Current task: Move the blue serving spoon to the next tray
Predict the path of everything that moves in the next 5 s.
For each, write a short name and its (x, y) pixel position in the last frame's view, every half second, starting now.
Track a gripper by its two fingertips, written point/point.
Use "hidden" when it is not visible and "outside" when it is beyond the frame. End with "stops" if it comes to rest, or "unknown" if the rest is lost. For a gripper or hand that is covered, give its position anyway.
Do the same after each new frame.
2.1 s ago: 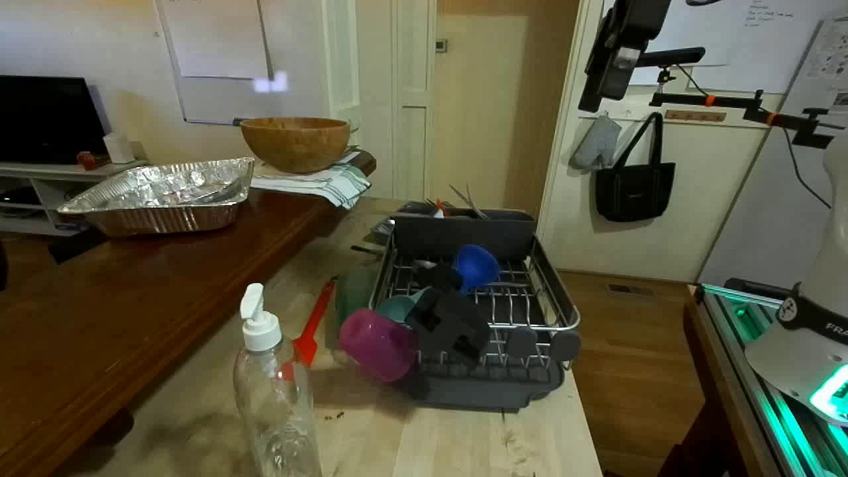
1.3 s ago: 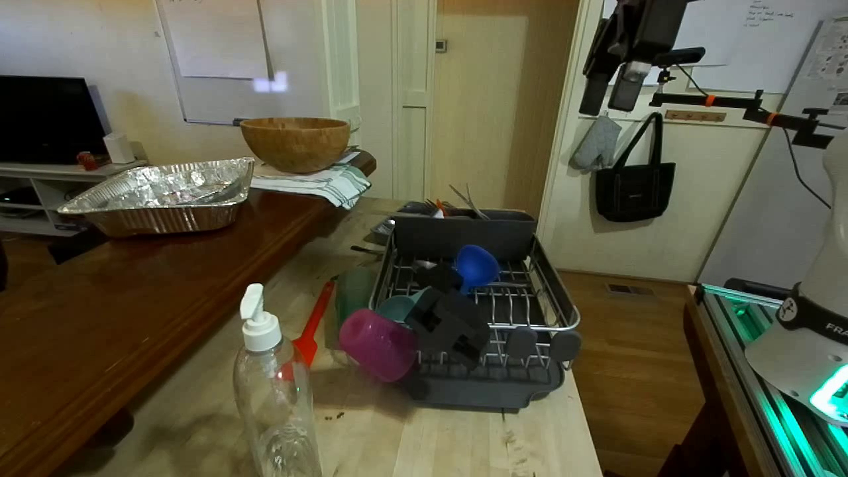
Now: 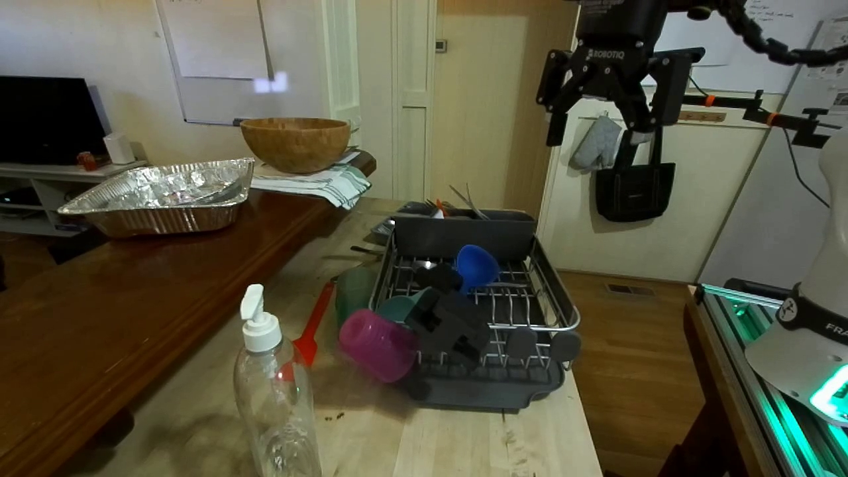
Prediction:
gripper: (554, 146)/(618, 166) (519, 170)/(589, 193) (503, 173)/(572, 195) (470, 204)/(536, 234) (452, 241)/(517, 276) (462, 277)/(529, 308) (458, 274)/(525, 305) (449, 270)/(515, 303) (457, 302)/(528, 326) (455, 305)/(523, 325) (446, 301)/(514, 324)

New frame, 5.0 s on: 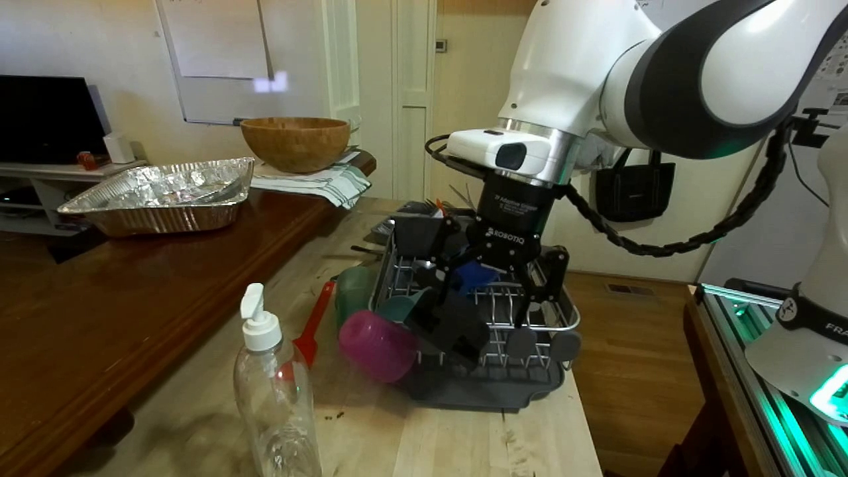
gripper: (446, 301)/(514, 324) (444, 300)/(512, 324) (427, 297)/(492, 326) (417, 303)/(471, 328) (428, 311)/(461, 326) (469, 303)/(469, 303) (462, 301)/(499, 320) (452, 287)/(518, 324) (448, 288)/(512, 325) (432, 280)/(495, 316) (418, 297)/(482, 333)

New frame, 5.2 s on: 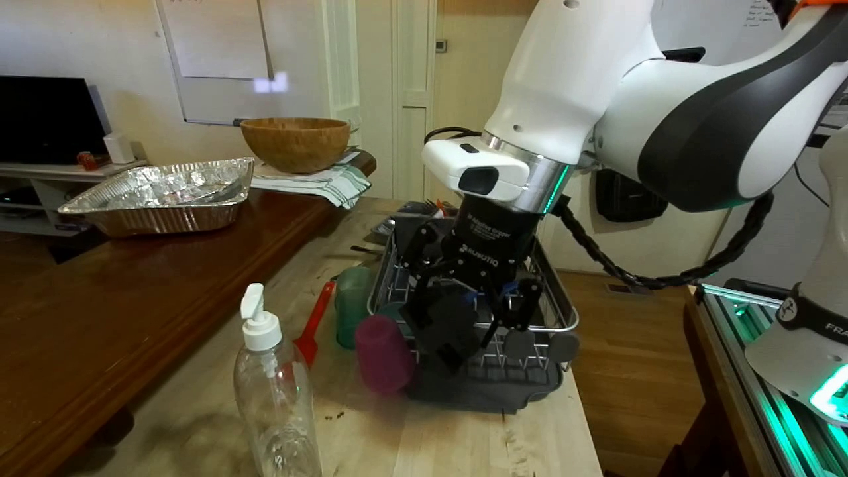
blue serving spoon with black grip block: (458, 309) (459, 306) (460, 303) (463, 298) (490, 262) (517, 234) (544, 214) (555, 191) (565, 140) (572, 115) (573, 114)
gripper: (417, 305)/(481, 341) (413, 309)/(474, 343) (413, 314)/(456, 339) (420, 316)/(461, 337) (457, 295)/(505, 310) (499, 254)/(547, 267) (532, 225)/(575, 243) (528, 209)/(569, 230) (528, 123)/(555, 147) (537, 96)/(560, 119) (528, 98)/(545, 115)

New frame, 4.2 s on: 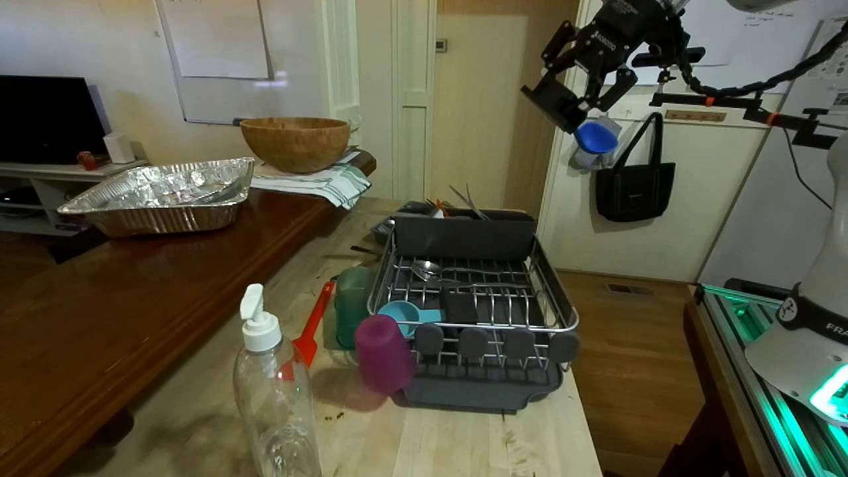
blue serving spoon with black grip block: (571, 115) (572, 114) (573, 113) (575, 107) (580, 105) (566, 100) (547, 97) (533, 111) (513, 137) (498, 155) (499, 163)
gripper: (536, 97)/(559, 120) (535, 102)/(558, 123) (523, 85)/(535, 98) (523, 71)/(530, 79) (527, 71)/(529, 76) (528, 65)/(524, 66) (506, 63)/(501, 61) (498, 87)/(493, 84) (474, 131)/(469, 126) (458, 143)/(452, 136) (455, 149)/(449, 142)

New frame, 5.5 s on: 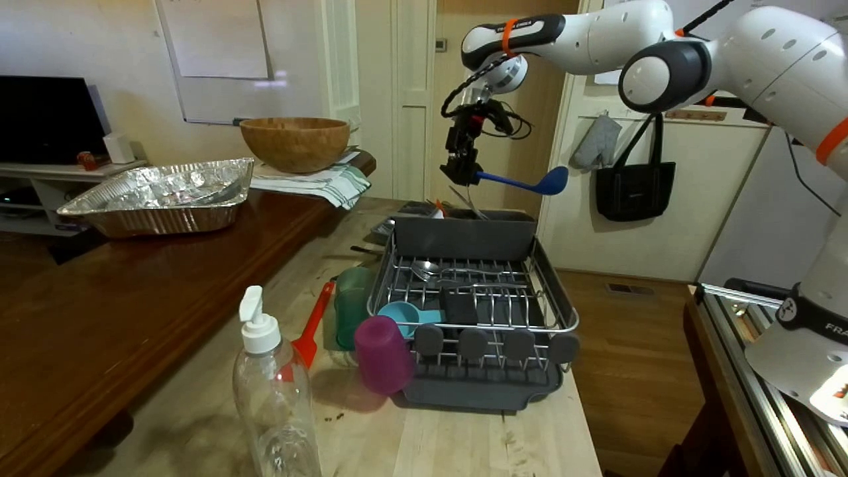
blue serving spoon with black grip block: (502, 179) (503, 180) (497, 178) (485, 181) (479, 181) (481, 179) (458, 188) (450, 199) (459, 205) (463, 207) (462, 211)
gripper: (462, 180)/(453, 172) (469, 184)/(458, 180) (461, 173)/(449, 170) (453, 171)/(441, 173) (443, 165)/(433, 174) (444, 166)/(436, 177) (425, 170)/(418, 182) (412, 181)/(408, 194) (421, 194)/(419, 207) stops

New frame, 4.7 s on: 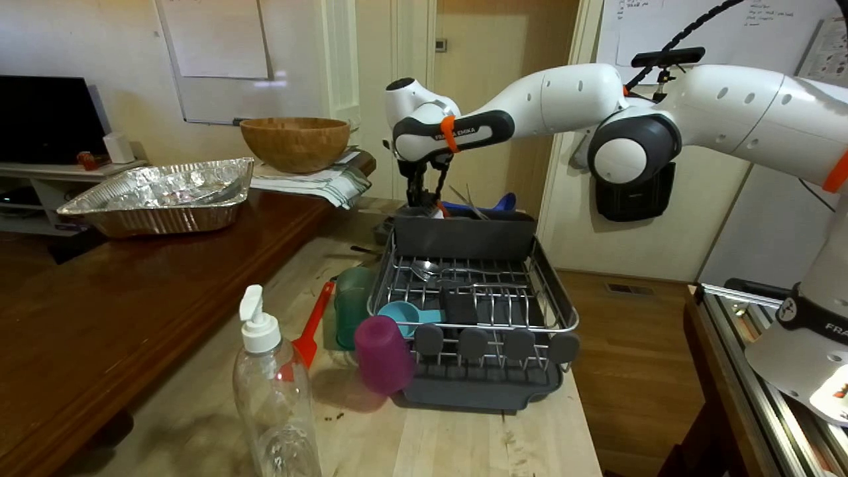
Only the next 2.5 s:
gripper: (420, 198)/(418, 211) (424, 194)/(422, 212) (429, 183)/(423, 201) (439, 166)/(424, 184) (443, 157)/(418, 174) (437, 139)/(414, 159)

